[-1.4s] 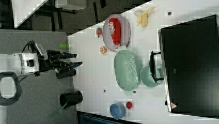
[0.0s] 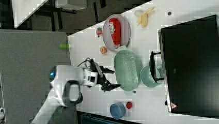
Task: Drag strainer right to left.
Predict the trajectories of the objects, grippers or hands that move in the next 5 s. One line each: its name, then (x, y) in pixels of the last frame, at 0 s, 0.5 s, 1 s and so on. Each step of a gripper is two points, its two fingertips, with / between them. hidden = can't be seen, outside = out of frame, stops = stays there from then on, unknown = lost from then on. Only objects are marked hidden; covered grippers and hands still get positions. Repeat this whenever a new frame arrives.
green oval strainer: (127, 71) (126, 70) (125, 70) (124, 70) (118, 72) (112, 74) (105, 75) (101, 74) (97, 72) (94, 71) (91, 74)
robot gripper: (115, 72)/(121, 85) (117, 70)/(121, 83) (119, 68)/(122, 81) (121, 65)/(122, 79) (114, 67)/(115, 80) (108, 69)/(109, 81) (104, 69)/(105, 82) (100, 68)/(101, 80) (96, 66)/(97, 78) (92, 66)/(93, 77) (90, 70)/(91, 81)

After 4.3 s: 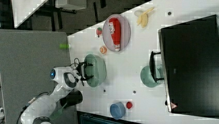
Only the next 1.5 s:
green oval strainer: (95, 71) (92, 73) stops
robot gripper: (93, 65)/(94, 76) (91, 69)/(92, 80) (84, 72)/(86, 83) (77, 74)/(79, 85)

